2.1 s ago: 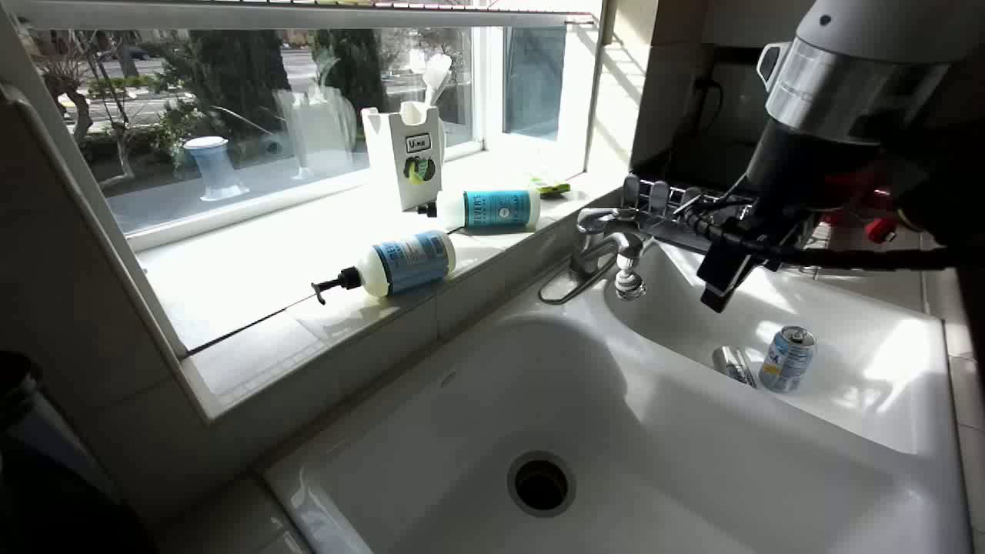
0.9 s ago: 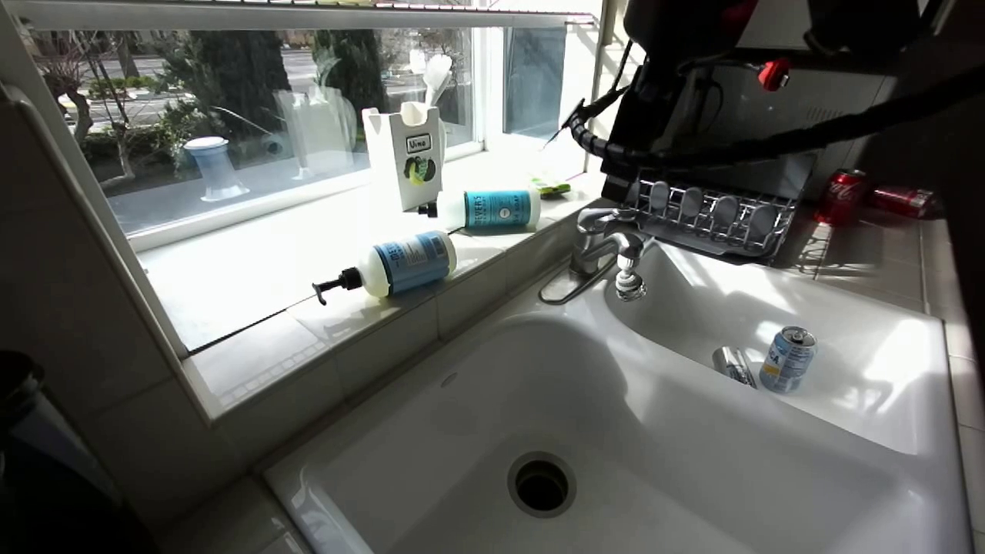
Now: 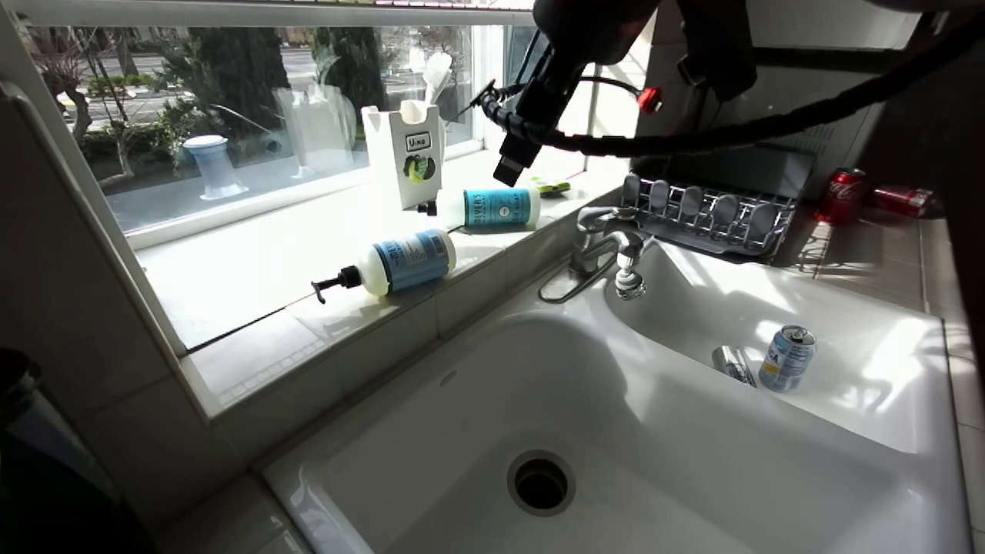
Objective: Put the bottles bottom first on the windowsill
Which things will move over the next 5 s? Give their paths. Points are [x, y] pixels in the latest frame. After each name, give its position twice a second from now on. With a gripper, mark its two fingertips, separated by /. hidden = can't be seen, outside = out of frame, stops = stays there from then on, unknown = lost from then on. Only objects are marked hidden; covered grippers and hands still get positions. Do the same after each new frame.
gripper: [529, 126]/[505, 179] [442, 185]/[434, 236] [420, 205]/[416, 256] [447, 199]/[448, 245] [438, 212]/[451, 256] [428, 209]/[451, 253] [421, 213]/[443, 257] [414, 211]/[431, 254] [415, 210]/[431, 253] [427, 249]/[440, 294] [419, 245]/[430, 292]

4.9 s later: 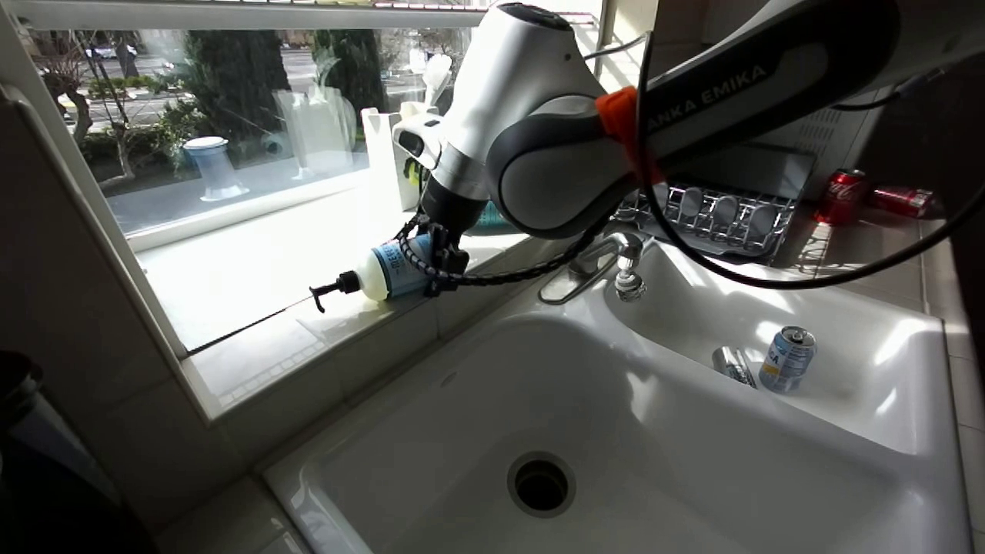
blue-label pump soap bottle: [397, 269] [397, 269] [397, 269] [397, 269] [395, 264] [389, 252] [381, 244] [383, 227] [399, 236] [391, 240] [368, 234]
gripper: [419, 246]/[431, 292] [418, 245]/[430, 291] [406, 242]/[419, 290] [389, 248]/[407, 297] [379, 259]/[394, 299] [377, 246]/[384, 281] [366, 228]/[363, 266] [372, 202]/[358, 239] [396, 220]/[377, 248] [388, 224]/[368, 250] [360, 217]/[338, 239]

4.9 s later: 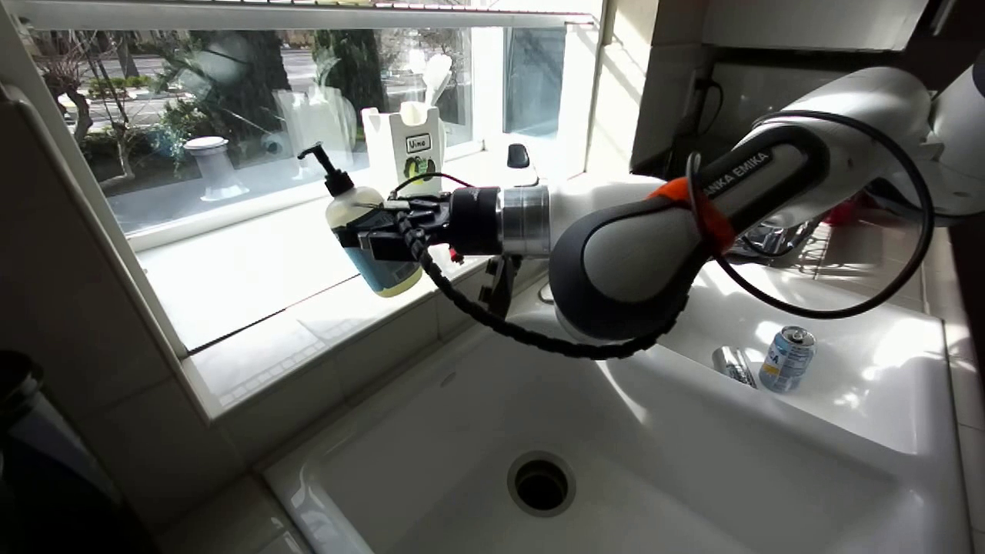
blue-label pump soap bottle: [369, 232] [357, 242] [352, 243] [352, 239] [357, 236] stops
gripper: [364, 217]/[342, 240] [349, 226]/[322, 242] [347, 235]/[319, 250] [350, 224]/[321, 240] [351, 221]/[321, 236] [359, 233]/[329, 250] [363, 234]/[328, 255] [366, 228]/[325, 255] [380, 230]/[338, 257] [399, 217]/[357, 247] [429, 201]/[390, 234]

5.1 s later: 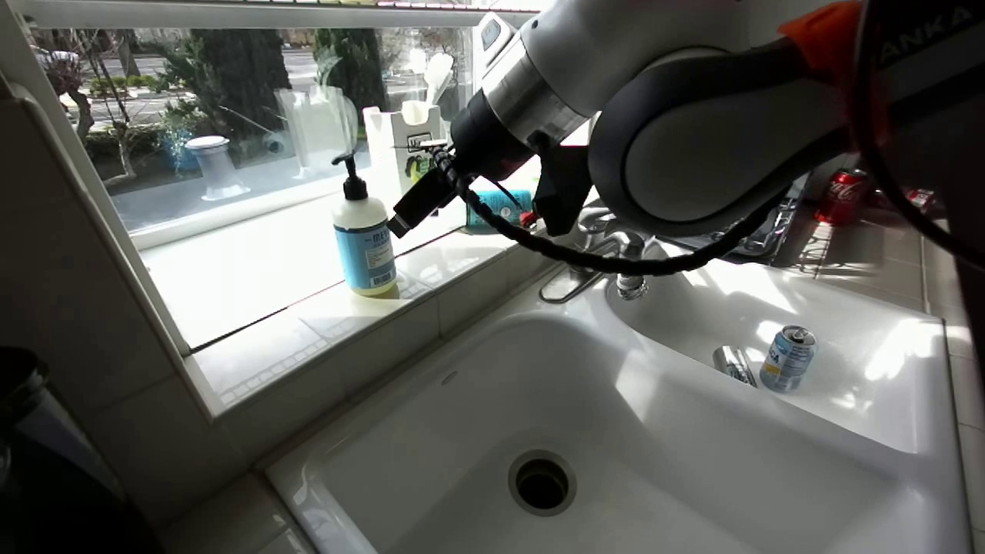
gripper: [434, 198]/[396, 231] [454, 184]/[419, 219] [487, 127]/[459, 165] [524, 106]/[509, 147] [522, 110]/[510, 152] [523, 135]/[526, 174] [501, 136]/[512, 175] [491, 161]/[501, 198] [488, 164]/[498, 201] [464, 170]/[473, 208] [449, 180]/[456, 216]

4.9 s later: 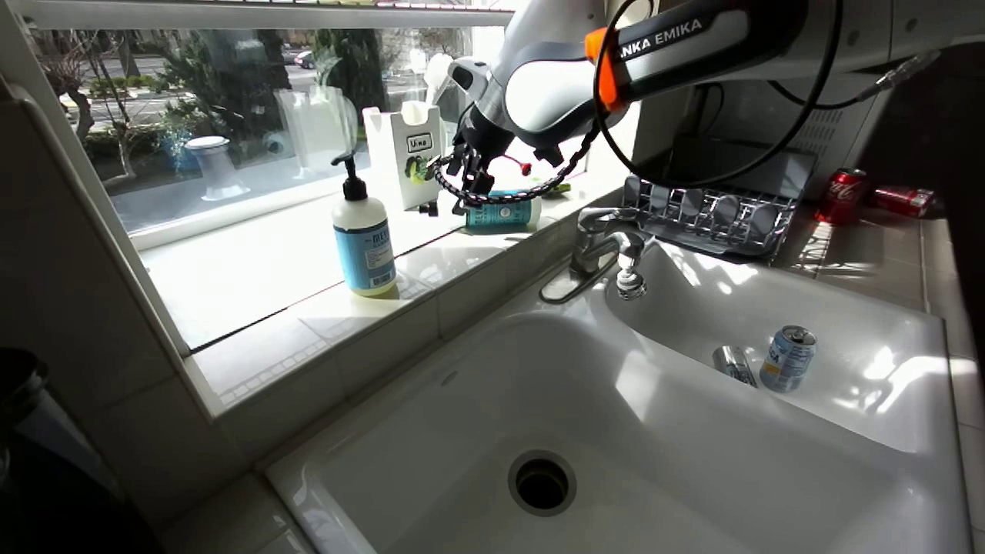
teal-label dish soap bottle: [486, 209] [486, 202] [486, 195] [481, 173] [479, 158] [482, 162] [482, 170] [482, 178] [481, 182] [481, 184] [475, 187]
gripper: [451, 176]/[458, 212] [448, 193]/[454, 221] [450, 192]/[454, 214] [441, 150]/[442, 171] [443, 133]/[445, 154] [461, 118]/[459, 136] [473, 122]/[469, 137] [471, 135]/[469, 149] [463, 133]/[462, 147] [468, 135]/[467, 148] [456, 147]/[455, 160]

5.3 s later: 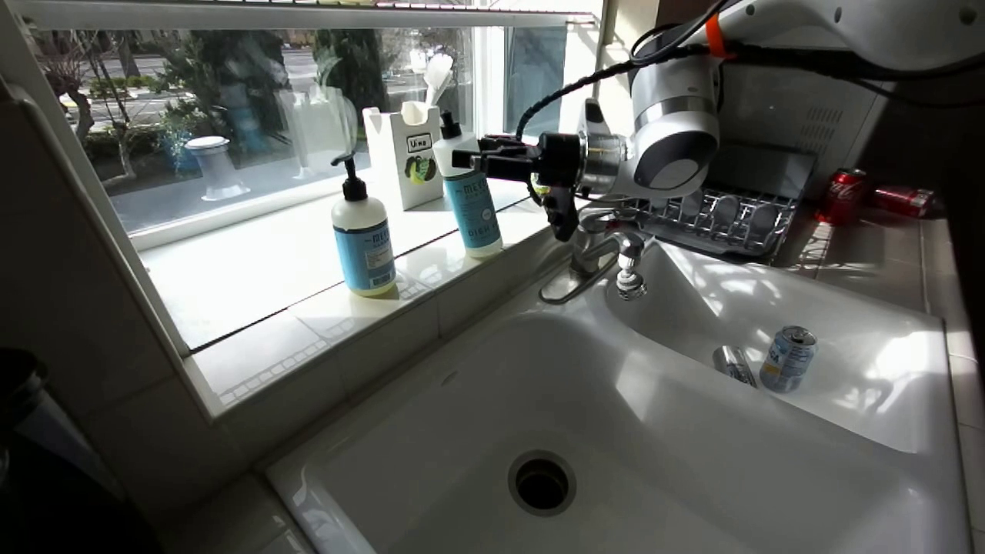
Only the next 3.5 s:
teal-label dish soap bottle: [469, 189] [481, 189] [485, 188] stops
gripper: [453, 149]/[452, 162] [463, 147]/[462, 165] [475, 131]/[472, 150] [493, 97]/[485, 120] [517, 78]/[509, 108] [540, 110]/[543, 145] [560, 112]/[567, 147] [562, 115]/[570, 149]

